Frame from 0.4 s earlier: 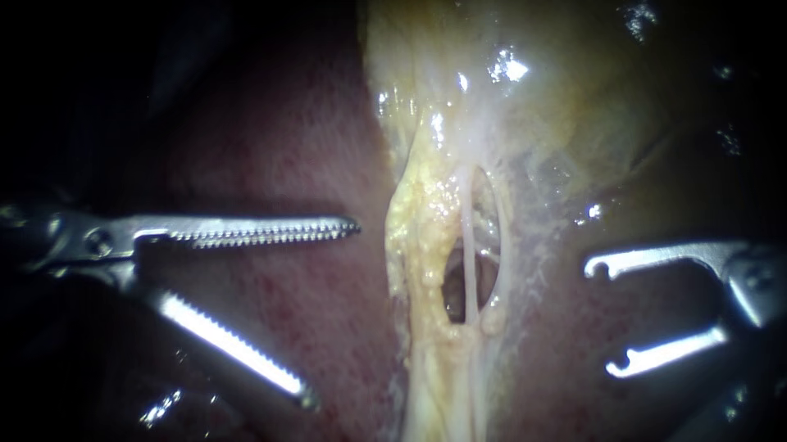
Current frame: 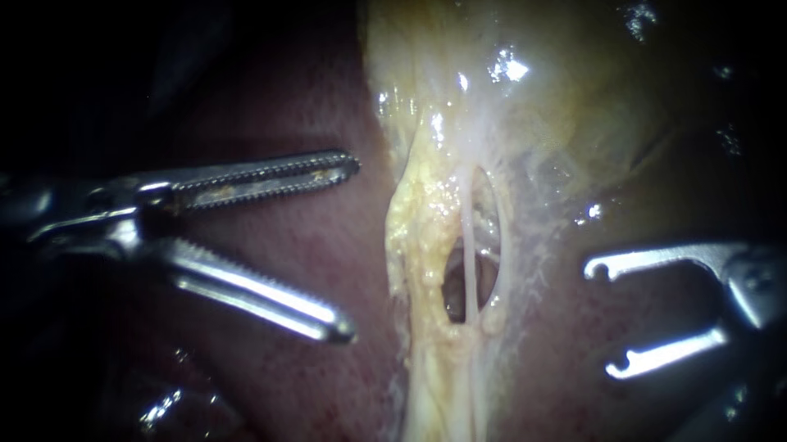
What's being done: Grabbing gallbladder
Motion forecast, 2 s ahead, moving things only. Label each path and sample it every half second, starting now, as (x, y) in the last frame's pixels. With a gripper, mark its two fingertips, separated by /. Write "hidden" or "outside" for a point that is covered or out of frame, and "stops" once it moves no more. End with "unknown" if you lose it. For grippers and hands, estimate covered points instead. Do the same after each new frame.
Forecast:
left gripper: (359, 163)/(353, 335) (416, 145)/(439, 259) (429, 138)/(451, 218) (424, 139)/(440, 195) (448, 165)/(444, 177)

